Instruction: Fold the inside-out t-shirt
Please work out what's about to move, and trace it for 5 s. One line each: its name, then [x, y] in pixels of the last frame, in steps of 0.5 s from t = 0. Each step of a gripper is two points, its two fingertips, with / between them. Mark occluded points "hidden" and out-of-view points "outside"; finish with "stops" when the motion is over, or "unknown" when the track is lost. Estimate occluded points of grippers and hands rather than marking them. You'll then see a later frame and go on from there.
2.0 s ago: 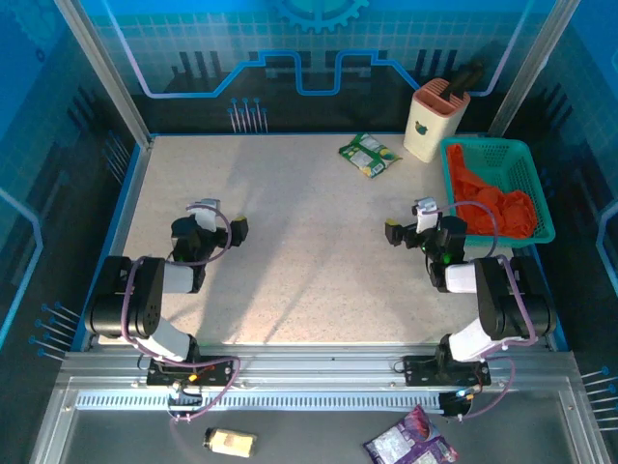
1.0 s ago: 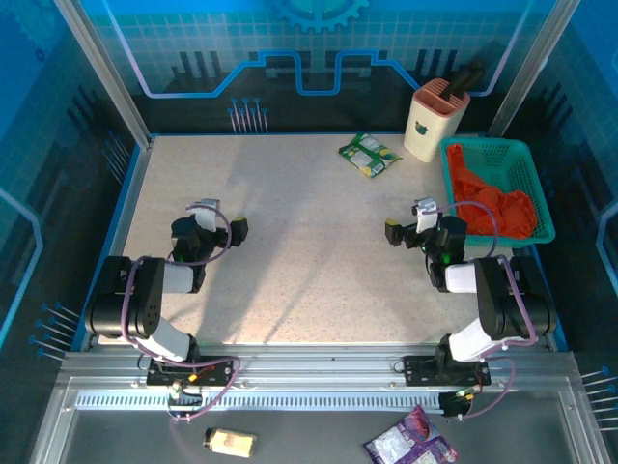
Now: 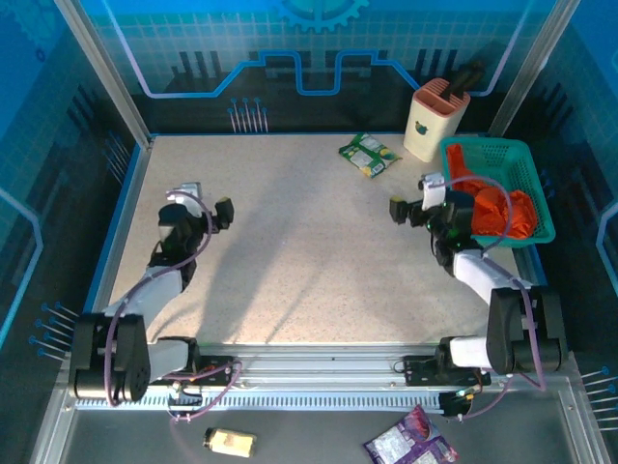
orange t-shirt: [488, 200] [488, 200] [487, 200] [482, 186] [471, 149] [353, 111] [295, 207] [299, 222] stops
robot's left gripper: [192, 202]/[225, 200] [175, 194]/[210, 185] [184, 219]/[219, 214] [187, 219]/[222, 214] [187, 217]/[221, 212] [186, 216]/[221, 211] [184, 215]/[219, 210] [211, 224]/[236, 216] [231, 247]/[250, 239] [236, 250]/[248, 244] [255, 224]/[255, 223]
robot's right gripper: [395, 198]/[426, 190] [454, 175]/[479, 191] [468, 201]/[486, 224] [481, 202]/[482, 203] [486, 116]/[487, 117] [365, 71]/[365, 71] [359, 159]/[369, 163] [344, 210]/[357, 212] [319, 256]/[335, 253] [329, 259]/[330, 259] [328, 254]/[329, 254]

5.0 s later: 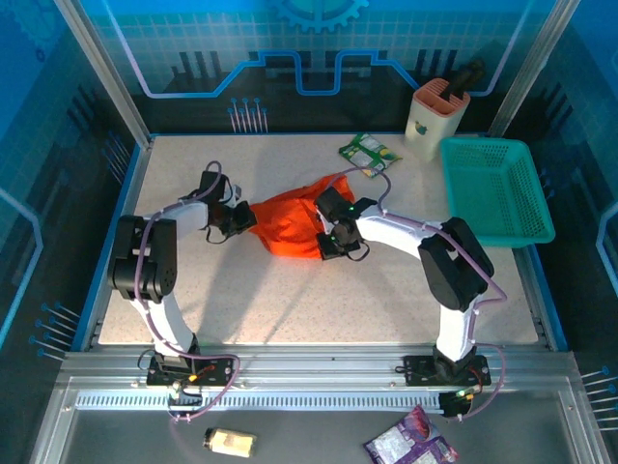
orange t-shirt: [301, 219] [303, 215] [302, 200] [341, 235] [360, 254] [359, 255] [355, 250] [357, 227] [362, 201] [367, 174] [243, 141]
robot's left gripper: [254, 224]/[255, 224] [230, 165]/[230, 165] [214, 144]/[214, 144] [256, 187]/[260, 185] [308, 257]/[321, 257] [328, 276]/[345, 282] [313, 273]/[318, 274] [304, 206]/[305, 206] [219, 81]/[220, 81] [272, 118]/[272, 118] [217, 66]/[217, 66]
robot's right gripper: [328, 254]/[329, 254] [314, 219]/[314, 219] [294, 132]/[295, 132] [390, 159]/[395, 160] [385, 228]/[398, 230] [363, 279]/[386, 276] [388, 272]/[389, 272] [386, 211]/[387, 211] [346, 133]/[346, 133] [419, 108]/[420, 108] [336, 134]/[337, 134]

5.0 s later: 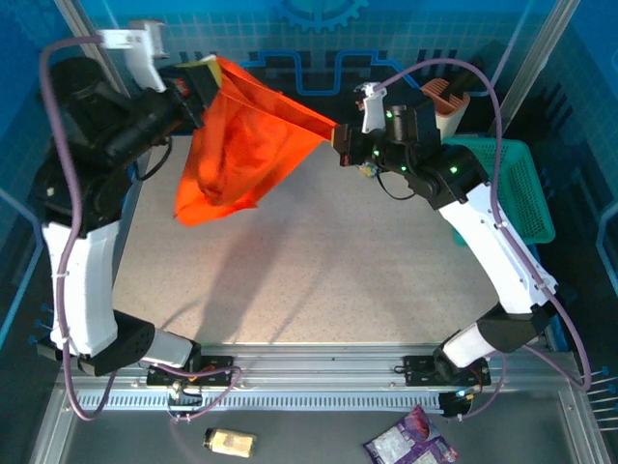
orange t-shirt: [243, 141] [314, 252] [317, 253] [330, 252] [343, 250] [351, 249] [351, 249] [350, 249] stops
robot's left gripper: [215, 65]/[215, 65] [358, 194]/[367, 195] [274, 225]/[286, 222] [227, 262]/[242, 255] [243, 257]/[255, 249] [268, 244]/[280, 239] [280, 234]/[281, 234] [256, 227]/[260, 225] [239, 243]/[242, 240] [239, 244]/[243, 241] [259, 238]/[262, 236]
robot's right gripper: [335, 134]/[336, 133] [402, 206]/[412, 209] [364, 225]/[377, 226] [339, 279]/[353, 279] [362, 250]/[377, 251] [311, 255]/[326, 251] [306, 267]/[320, 265] [272, 261]/[285, 258] [269, 258]/[279, 255] [274, 250]/[275, 250] [293, 233]/[294, 233]

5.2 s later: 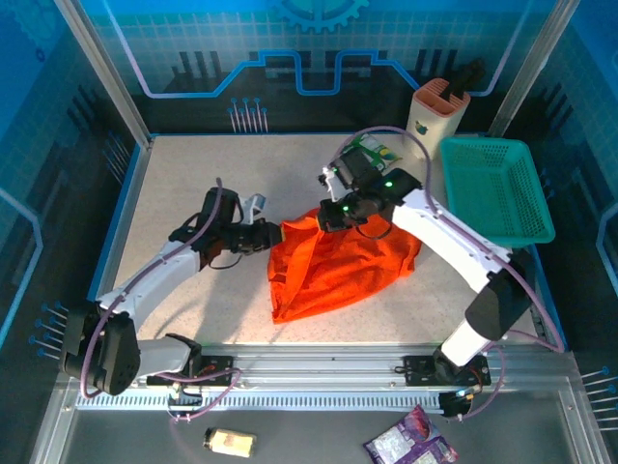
orange t-shirt: [345, 254] [345, 249] [349, 244] [359, 243] [358, 243] [340, 231] [319, 211] [302, 220] [301, 230] [310, 234] [320, 237]
robot's left gripper: [281, 238]/[284, 237] [315, 257]/[321, 255] [355, 252]/[370, 252] [360, 247]/[382, 257] [342, 259]/[343, 260] [306, 195]/[307, 195] [303, 173]/[303, 173] [294, 186]/[294, 186] [304, 196]/[304, 196] [293, 201]/[303, 198] [270, 228]/[288, 225]
robot's right gripper: [320, 225]/[321, 225] [307, 206]/[308, 206] [271, 191]/[271, 191] [293, 197]/[294, 197] [386, 192]/[387, 192] [409, 229]/[410, 230] [395, 244]/[396, 244] [368, 224]/[380, 226] [282, 223]/[305, 215] [308, 213]/[309, 212] [333, 213]/[334, 213]

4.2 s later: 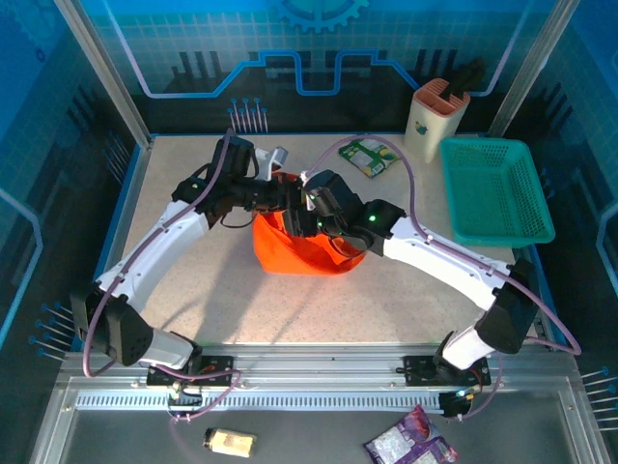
orange t-shirt: [303, 232] [313, 235] [323, 238] [333, 241] [315, 228] [293, 254] [293, 254] [293, 179] [295, 160] [296, 207] [305, 238]
robot's left gripper: [305, 199]/[306, 199] [278, 203]/[294, 200] [275, 242]/[292, 238] [279, 246]/[279, 245] [222, 204]/[222, 204] [235, 256]/[235, 256] [234, 251]/[234, 251] [219, 199]/[219, 198] [144, 104]/[145, 103] [170, 197]/[170, 197] [210, 212]/[221, 203]
robot's right gripper: [288, 218]/[305, 213] [324, 213]/[325, 213] [333, 216]/[334, 216] [340, 209]/[340, 209] [402, 229]/[402, 229] [374, 229]/[390, 232] [339, 224]/[350, 225] [359, 160]/[359, 160] [476, 80]/[476, 81] [467, 188]/[468, 189] [409, 206]/[421, 211]

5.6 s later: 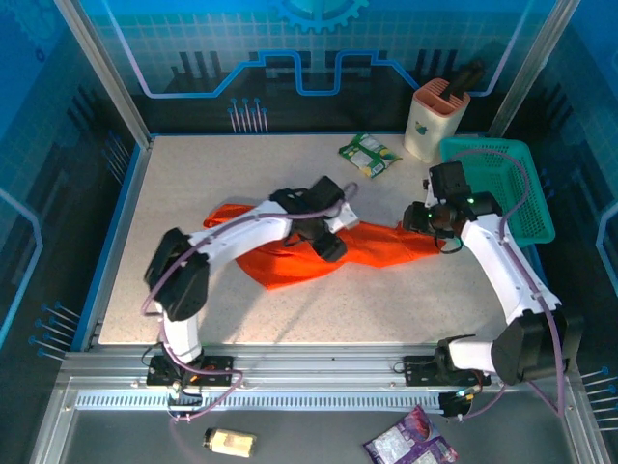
orange t-shirt: [307, 243] [306, 241] [304, 239] [298, 236] [293, 233] [300, 229] [311, 229] [308, 236] [307, 242] [314, 242] [315, 243]
robot's left gripper: [326, 237]/[337, 252] [335, 251]/[337, 255] [339, 209]/[340, 209] [328, 191]/[328, 191] [328, 182]/[328, 182] [288, 164]/[288, 164] [281, 166]/[281, 166] [316, 189]/[316, 189] [316, 183]/[317, 182] [254, 208]/[266, 203] [248, 265]/[260, 260]
robot's right gripper: [409, 223]/[424, 226] [424, 232]/[439, 237] [377, 257]/[389, 259] [338, 235]/[351, 237] [333, 216]/[347, 218] [356, 195]/[357, 195] [400, 239]/[401, 240] [369, 256]/[380, 257] [326, 257]/[328, 257] [365, 211]/[366, 211] [388, 228]/[398, 230]

